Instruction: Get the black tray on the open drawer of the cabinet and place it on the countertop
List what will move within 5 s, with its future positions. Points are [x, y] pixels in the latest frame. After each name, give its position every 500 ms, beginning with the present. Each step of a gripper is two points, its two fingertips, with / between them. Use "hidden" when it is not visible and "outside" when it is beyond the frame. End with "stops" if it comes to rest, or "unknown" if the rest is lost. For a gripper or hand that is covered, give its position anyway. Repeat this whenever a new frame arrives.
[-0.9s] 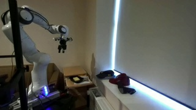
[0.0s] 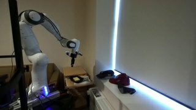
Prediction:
black tray: [77, 79] [77, 79] [77, 79] [77, 79] [77, 79] [77, 79] [77, 79] [77, 79] [75, 80] [74, 78] [72, 69]
yellow sponge: [76, 79] [76, 79] [76, 79] [76, 79] [76, 79] [76, 79] [76, 79] [76, 79] [75, 79] [73, 77] [72, 69]
gripper: [72, 67]/[72, 65] [72, 68]/[72, 66] [71, 72]/[71, 70] [71, 78]/[73, 75] [72, 79]/[74, 76] [74, 82]/[77, 79] [73, 83]/[77, 79] [72, 84]/[75, 81] [73, 84]/[75, 82] [76, 81]/[76, 80] [78, 69]/[78, 69]

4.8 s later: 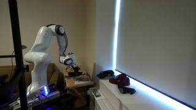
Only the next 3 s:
black tray: [75, 74] [69, 62] [69, 61] [68, 68] [69, 70] [71, 69] [73, 71]
yellow sponge: [74, 73] [69, 62] [68, 61] [68, 68] [69, 69] [71, 69] [73, 71]
gripper: [78, 75]/[78, 75] [74, 63]/[74, 62] [73, 63]/[73, 62] [72, 71]/[72, 71] [72, 71]/[72, 70] [73, 71]/[73, 71] [74, 74]/[75, 73]

